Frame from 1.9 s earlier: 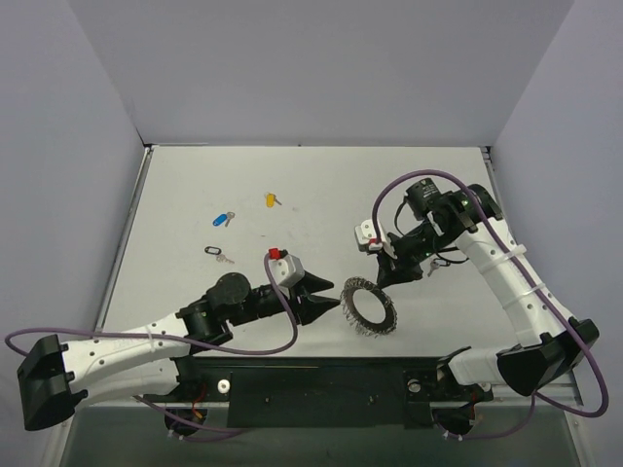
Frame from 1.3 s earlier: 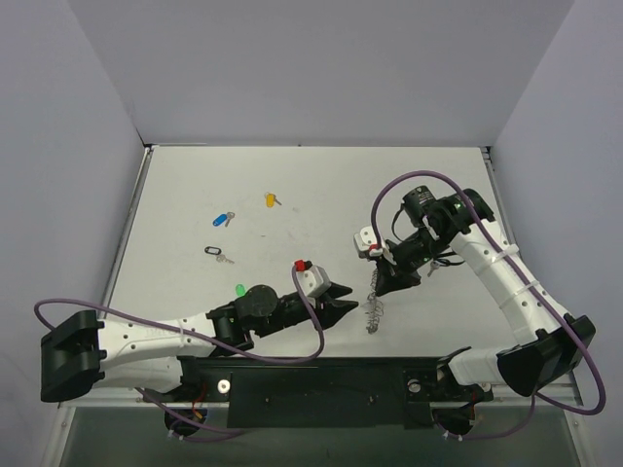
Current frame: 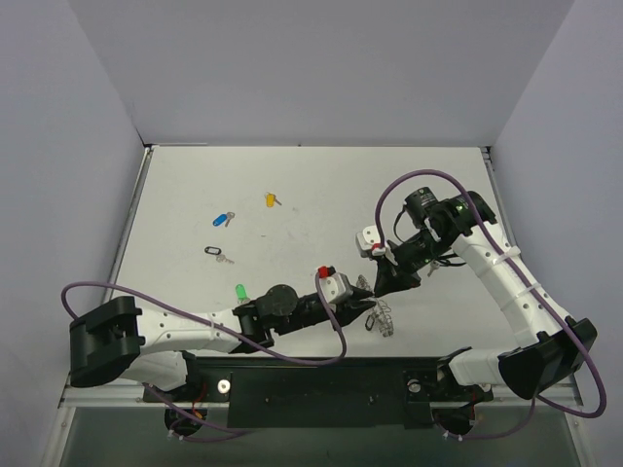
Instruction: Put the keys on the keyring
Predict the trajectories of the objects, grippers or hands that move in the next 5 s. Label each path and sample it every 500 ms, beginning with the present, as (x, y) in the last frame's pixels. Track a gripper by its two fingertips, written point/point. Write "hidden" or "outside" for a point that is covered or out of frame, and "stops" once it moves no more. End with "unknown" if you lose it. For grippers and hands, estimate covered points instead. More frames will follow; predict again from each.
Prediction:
large metal keyring disc with wire loops: (376, 306) (378, 315) (364, 318) (356, 319) (357, 319) (357, 319) (362, 310) (367, 308) (368, 313) stops
robot's left gripper: (373, 294)/(376, 302) (376, 297)/(376, 297) (367, 299)/(367, 299) (357, 302)/(357, 302) (357, 303)/(357, 303) (358, 304)/(358, 304) (352, 298)/(357, 308) (358, 289)/(364, 301) (365, 290)/(369, 299) (370, 294)/(372, 298) (368, 300)/(368, 300)
robot's right gripper: (375, 296)/(374, 293) (376, 297)/(375, 294) (375, 296)/(372, 283) (376, 308)/(370, 288) (367, 308)/(362, 297) (360, 305)/(358, 301) (363, 296)/(362, 293) (371, 294)/(371, 291) (373, 296)/(372, 293) (372, 297)/(371, 294) (375, 297)/(372, 283)

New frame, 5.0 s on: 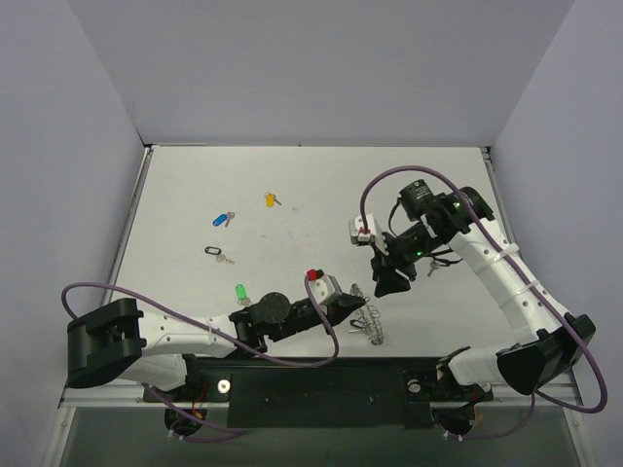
robot's left gripper: (365, 301)/(365, 301) (361, 300)/(361, 300) (362, 301)/(362, 301) (362, 301)/(362, 301) (348, 289)/(359, 307) (344, 283)/(356, 304) (364, 283)/(370, 299) (372, 291)/(374, 297) (374, 294)/(374, 294) (360, 303)/(360, 303) (357, 298)/(357, 298)
robot's right gripper: (376, 295)/(373, 281) (372, 305)/(367, 291) (367, 302)/(365, 298) (365, 303)/(364, 300) (371, 298)/(370, 295) (377, 295)/(377, 292) (379, 297)/(378, 294) (379, 298)/(378, 295) (380, 299)/(379, 296) (388, 317)/(381, 297) (373, 313)/(365, 296)

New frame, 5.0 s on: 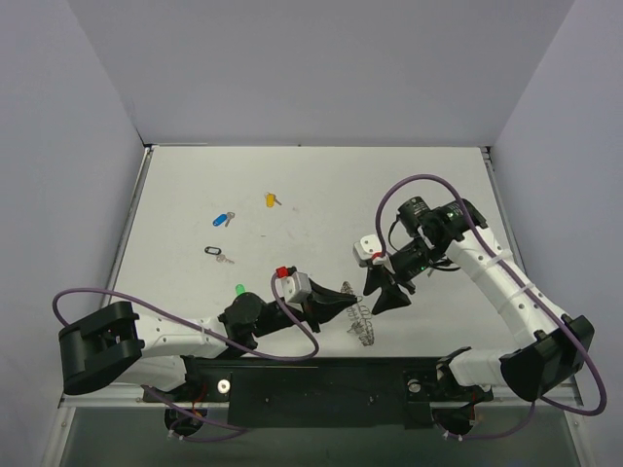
large metal keyring disc with wire loops: (357, 313) (354, 316) (356, 317) (357, 317) (357, 316) (351, 315) (332, 315) (322, 322) (317, 329) (320, 321) (320, 308)
robot's left gripper: (357, 298)/(357, 298) (358, 299)/(358, 299) (359, 300)/(359, 300) (359, 301)/(359, 301) (360, 299)/(360, 299) (361, 299)/(361, 299) (337, 300)/(337, 300) (320, 309)/(320, 309) (313, 307)/(313, 307) (318, 296)/(318, 296) (322, 290)/(322, 290)
robot's right gripper: (372, 312)/(364, 296) (366, 309)/(362, 299) (363, 306)/(360, 301) (362, 304)/(360, 301) (362, 301)/(361, 298) (363, 302)/(362, 298) (383, 302)/(383, 273) (391, 296)/(398, 274) (393, 293)/(401, 272) stops

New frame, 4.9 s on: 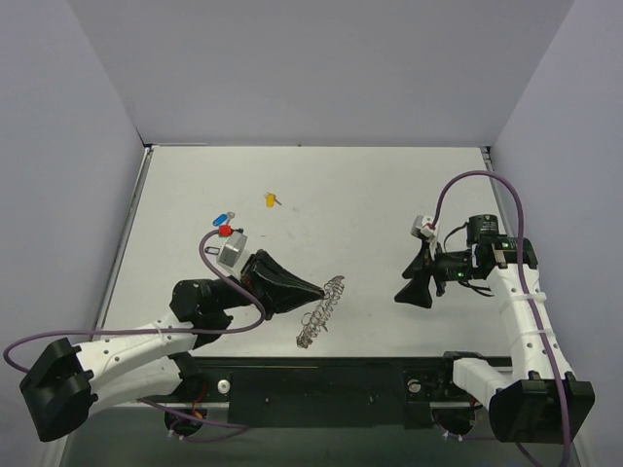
large metal keyring disc with wire loops: (321, 312) (310, 282) (301, 287) (298, 292) (297, 294) (295, 291) stops
robot's left gripper: (322, 292)/(322, 292) (305, 258)/(305, 258) (295, 269)/(295, 269) stops
robot's right gripper: (396, 297)/(402, 276) (423, 271)/(435, 262) (434, 269)/(449, 263) (425, 257)/(437, 249) (427, 259)/(436, 252) (427, 262)/(434, 256) (427, 261)/(433, 255) (426, 260)/(434, 255) (426, 249)/(435, 242) (425, 262)/(434, 256) (428, 260)/(435, 255)

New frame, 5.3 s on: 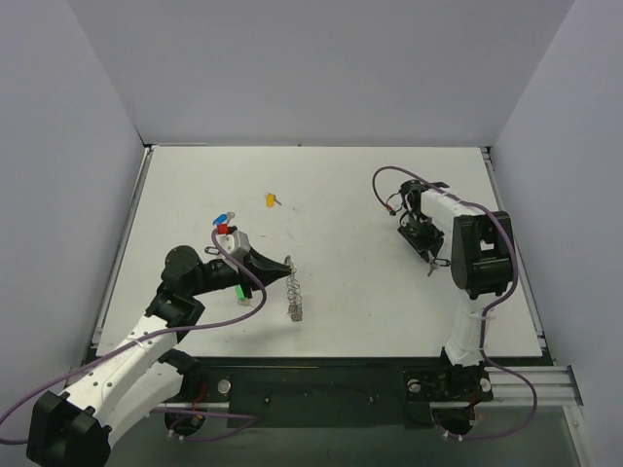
robot's right gripper: (429, 261)/(435, 257) (429, 259)/(435, 255) (430, 259)/(436, 255) (430, 260)/(436, 256) (430, 260)/(436, 256) (429, 261)/(435, 257) (428, 246)/(449, 233) (419, 261)/(442, 251) (429, 261)/(440, 255) (430, 262)/(437, 258) (429, 261)/(435, 258)

